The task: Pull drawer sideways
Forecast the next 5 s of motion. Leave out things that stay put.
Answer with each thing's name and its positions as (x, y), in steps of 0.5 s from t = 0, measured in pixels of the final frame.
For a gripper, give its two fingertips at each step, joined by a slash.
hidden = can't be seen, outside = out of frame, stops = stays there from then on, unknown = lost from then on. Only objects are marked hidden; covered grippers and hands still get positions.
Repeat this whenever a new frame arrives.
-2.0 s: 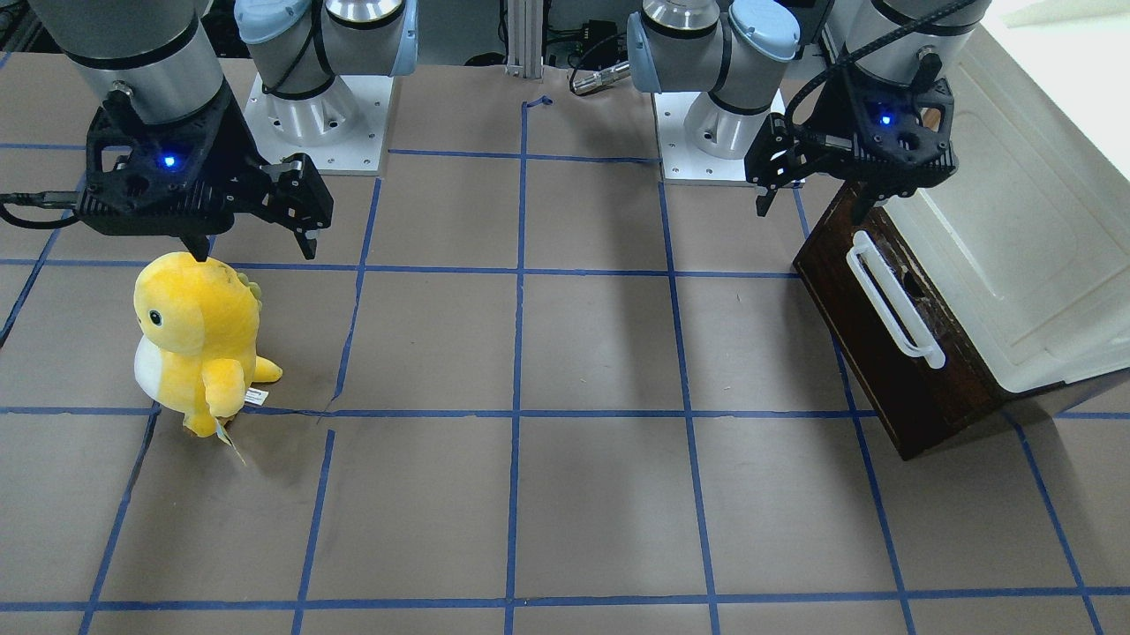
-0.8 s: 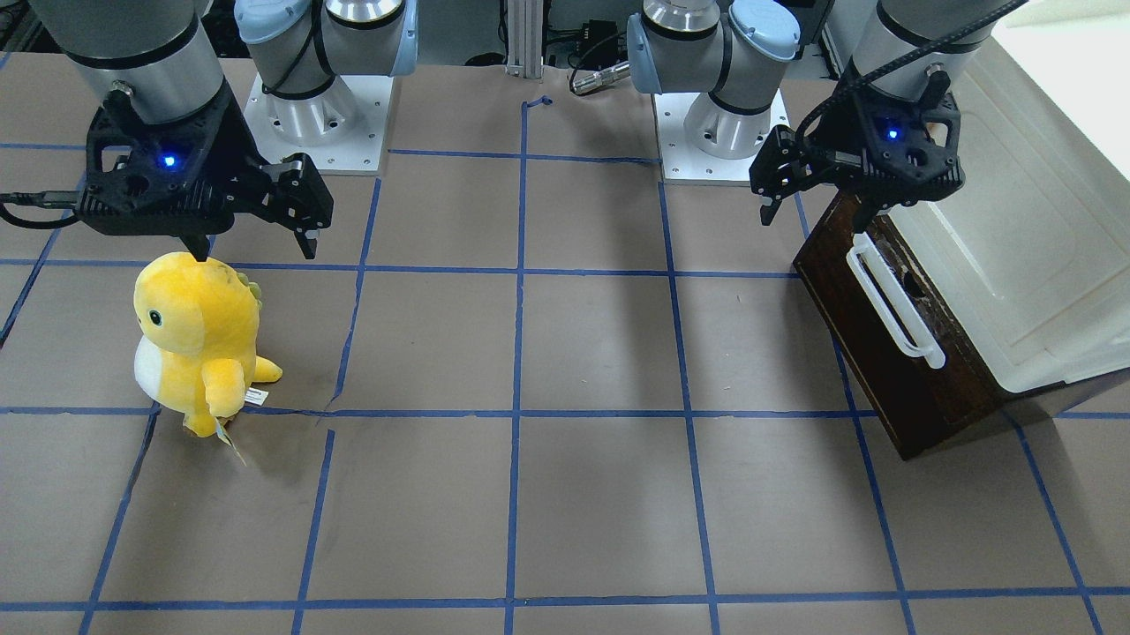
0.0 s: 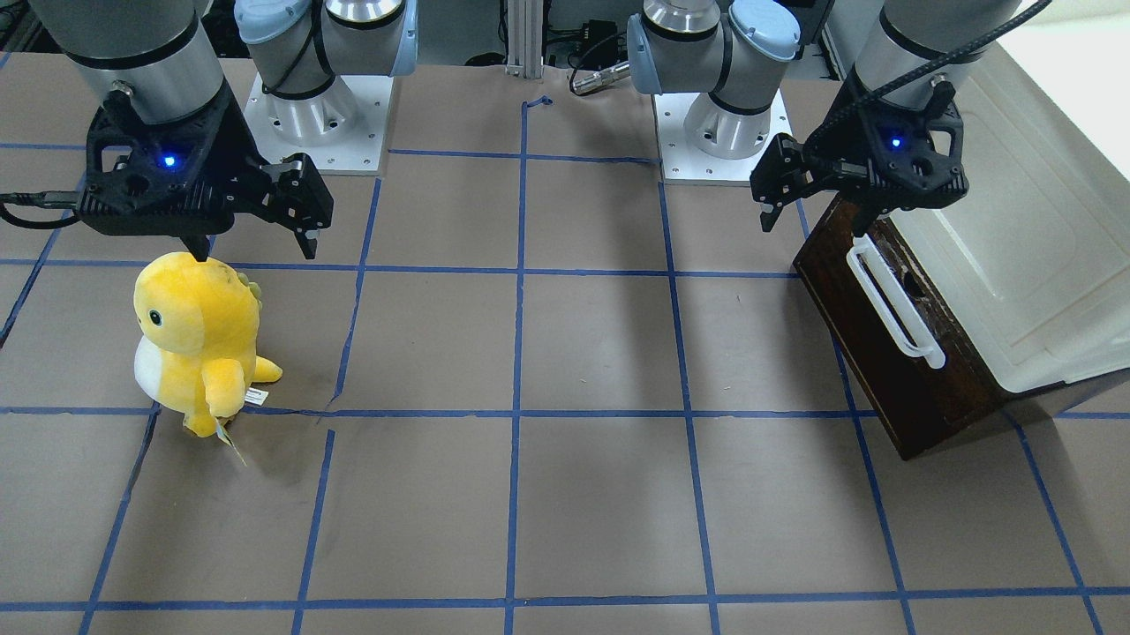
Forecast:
robot's left gripper: (850, 232)/(767, 227) (849, 237)/(766, 235) (842, 243)/(761, 245) (836, 248)/(754, 257) (835, 274)/(759, 297) (837, 294)/(771, 327) (831, 309)/(770, 346) (866, 318)/(806, 355) (889, 322)/(831, 356) (909, 319)/(856, 350) (900, 317)/(848, 346)

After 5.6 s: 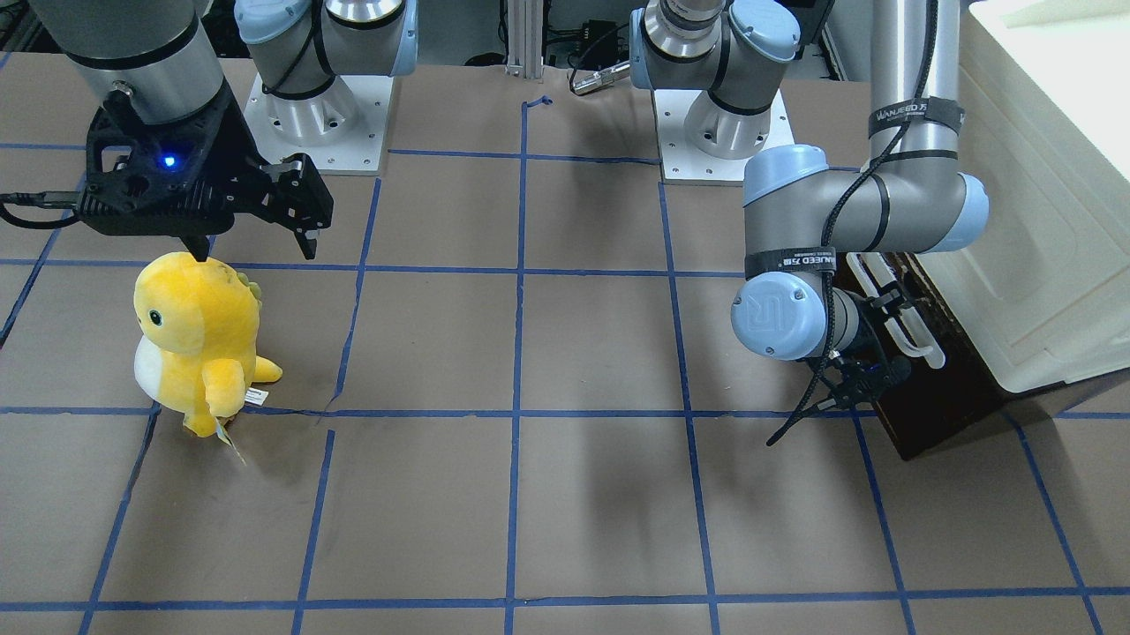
robot's left gripper: (894, 309)/(842, 338) (893, 303)/(842, 332) (895, 299)/(843, 328) (890, 298)/(846, 323) (891, 294)/(849, 317) (890, 294)/(852, 316) (889, 296)/(856, 315) (892, 295)/(863, 311) (888, 297)/(868, 309) stops

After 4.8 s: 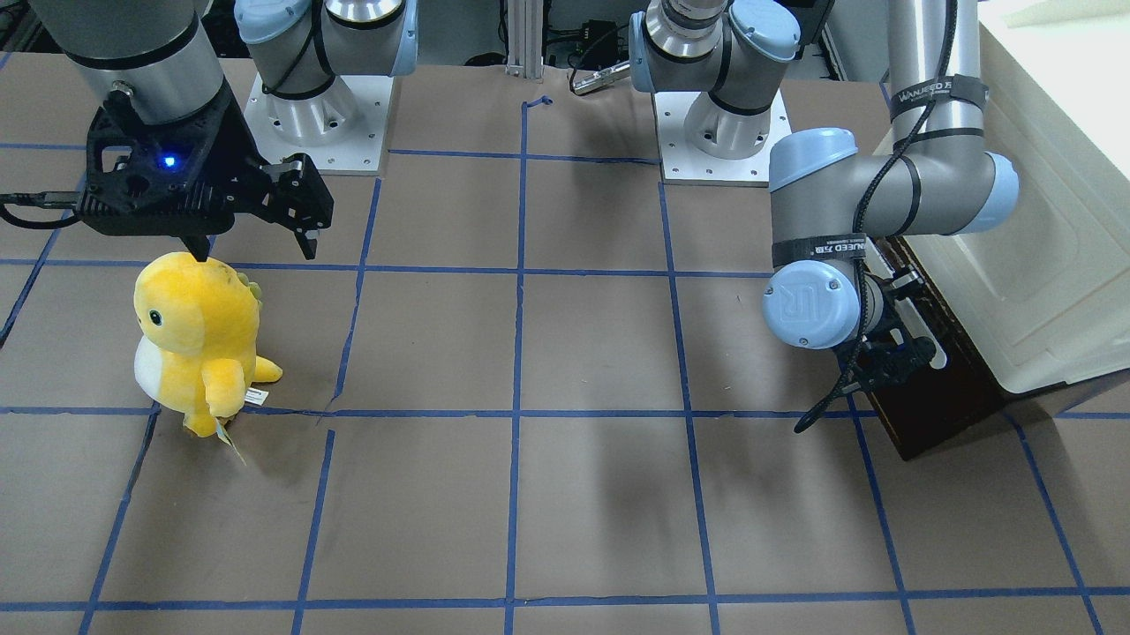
dark wooden drawer with white handle: (994, 293) (989, 294) (980, 296) (964, 300) (949, 303) (934, 307) (920, 310) (906, 314) (893, 317) (883, 320) (880, 320)
robot's left gripper: (886, 299)/(876, 305) (882, 299)/(872, 305) (873, 300)/(863, 307) (860, 303)/(850, 309) (841, 308)/(831, 315) (826, 310)/(816, 317) (814, 313)/(804, 319) (803, 317)/(793, 323) (785, 322)/(775, 328) (776, 326)/(765, 332) (782, 322)/(754, 337)

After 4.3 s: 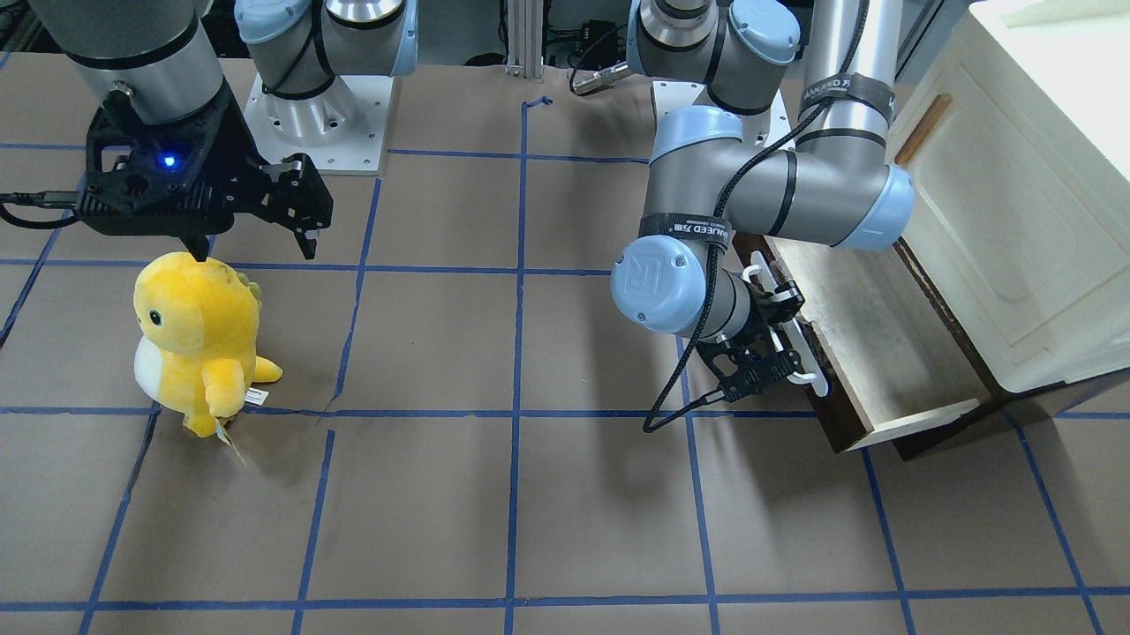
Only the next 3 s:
robot's left gripper: (778, 325)/(767, 330) (774, 327)/(762, 333) (798, 309)/(738, 341) (790, 290)/(721, 327) (759, 263)/(679, 288) (802, 245)/(712, 255) (836, 242)/(745, 240)

